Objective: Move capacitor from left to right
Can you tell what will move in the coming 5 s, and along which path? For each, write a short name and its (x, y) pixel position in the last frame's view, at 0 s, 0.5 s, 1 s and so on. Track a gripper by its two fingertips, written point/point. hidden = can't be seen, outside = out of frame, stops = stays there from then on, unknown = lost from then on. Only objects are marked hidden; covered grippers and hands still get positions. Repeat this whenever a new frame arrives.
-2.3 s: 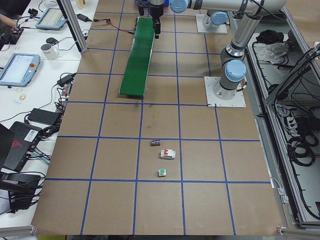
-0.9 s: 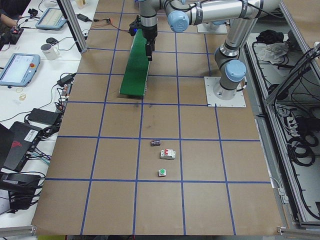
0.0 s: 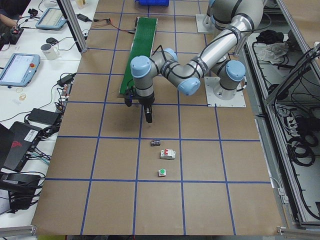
dark cylindrical capacitor: (155, 143) (155, 143) (155, 143) (155, 143) (156, 143) (156, 142) (156, 141) (156, 136) (152, 128) (145, 105) (139, 84)
robot's left gripper: (150, 123)/(149, 109) (145, 142)/(142, 128) (147, 145)/(144, 131) (154, 148)/(151, 134) (157, 146)/(154, 133) (157, 143)/(155, 137) (157, 141)/(156, 136) (157, 137)/(156, 132) (154, 132)/(154, 127) (149, 105)/(149, 101) (139, 86)/(140, 82)

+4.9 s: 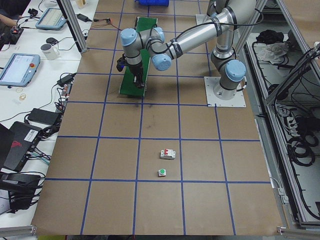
dark cylindrical capacitor: (139, 85) (136, 83) (132, 81) (130, 80) (131, 78) (133, 73) (134, 68) (135, 64) (136, 60) (137, 55) (138, 51)
robot's left gripper: (141, 88)/(142, 85) (135, 81)/(136, 78) (131, 84)/(133, 80) (131, 82)/(132, 79) (131, 81)/(133, 73) (139, 66)/(140, 56) (151, 46)/(150, 37) (153, 43)/(152, 33) (153, 42)/(152, 32) (153, 41)/(154, 32) (152, 39)/(154, 30)
robot's right gripper: outside outside outside (154, 4)/outside (150, 5)/outside (145, 8)/(145, 4) (143, 12)/(143, 9) (142, 18)/(143, 15) (144, 21)/(145, 18) stops

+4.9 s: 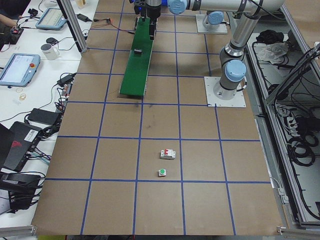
dark cylindrical capacitor: (138, 52) (139, 47) (140, 43) (141, 40) (142, 36) (142, 32) hidden hidden hidden hidden hidden
robot's right gripper: (144, 21)/(145, 19) (145, 22)/(146, 19) (144, 23)/(146, 20) (144, 23)/(146, 21) (144, 24)/(146, 21) (144, 27)/(147, 23) (143, 28)/(145, 24) (145, 27)/(146, 24) (145, 15)/(145, 13) outside outside

